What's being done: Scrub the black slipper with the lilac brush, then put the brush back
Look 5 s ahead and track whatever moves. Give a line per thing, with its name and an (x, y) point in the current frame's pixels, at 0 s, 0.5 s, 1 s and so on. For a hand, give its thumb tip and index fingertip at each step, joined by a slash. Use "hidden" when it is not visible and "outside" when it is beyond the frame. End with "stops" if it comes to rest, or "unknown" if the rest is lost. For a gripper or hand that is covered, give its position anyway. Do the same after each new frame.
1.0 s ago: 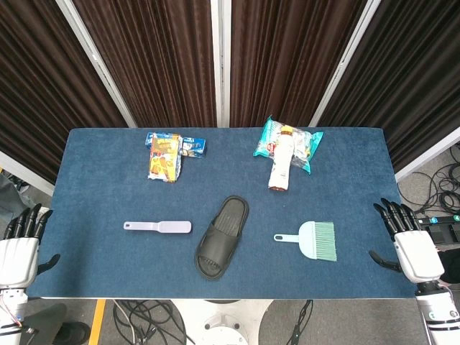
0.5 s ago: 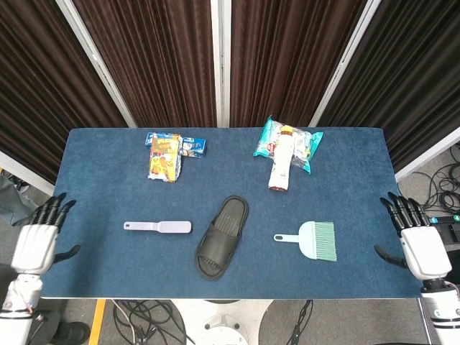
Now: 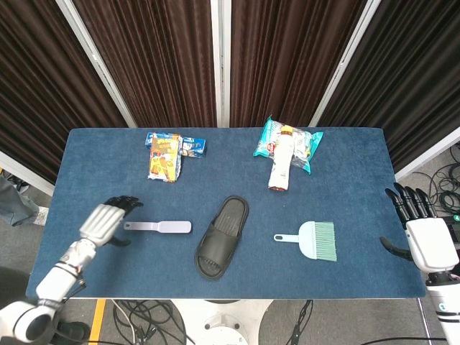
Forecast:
lilac brush: (157, 226) (157, 226) (158, 227) (158, 228) (160, 235) (160, 232) (160, 228) (174, 252) (181, 241) (193, 231) (195, 237)
left robot hand: (130, 241)/(143, 204) (142, 241)/(152, 214) (146, 239)/(154, 219) (146, 238)/(156, 222) (152, 245)/(161, 229) (157, 240)/(162, 225) (158, 236)/(164, 219) (165, 255)/(176, 241) (174, 246)/(183, 231) (186, 235)/(195, 221) (188, 242)/(197, 229)
right robot hand: (380, 237)/(385, 189) (380, 238)/(385, 190) (380, 239)/(385, 191) (381, 240)/(387, 192) (382, 241)/(388, 193) (381, 242)/(386, 194) (351, 241)/(343, 196) (274, 238)/(245, 208) (234, 227)/(212, 206) (231, 224)/(215, 205) (233, 223)/(216, 204)

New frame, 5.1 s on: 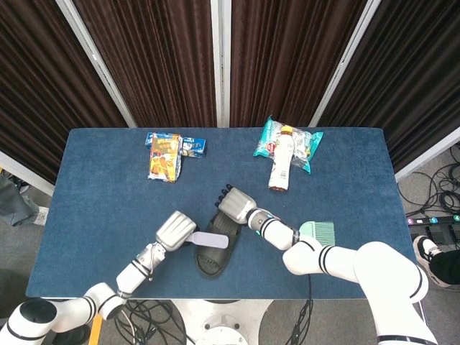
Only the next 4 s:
lilac brush: (195, 238) (194, 238) (193, 238) (193, 247) (194, 234) (185, 244) (157, 219) stops
left robot hand: (188, 243)/(198, 230) (186, 242)/(196, 228) (186, 242)/(195, 229) (184, 250)/(194, 238) (185, 238)/(194, 224) (177, 248)/(185, 235) (153, 227)/(158, 209) (150, 229)/(154, 195) (124, 227)/(121, 181)
right robot hand: (233, 223)/(216, 204) (235, 223)/(217, 204) (234, 223)/(216, 204) (234, 223)/(216, 204) (235, 223)/(217, 204) (239, 222)/(219, 202) (259, 216)/(230, 186) (295, 212)/(271, 172) (328, 217)/(315, 174)

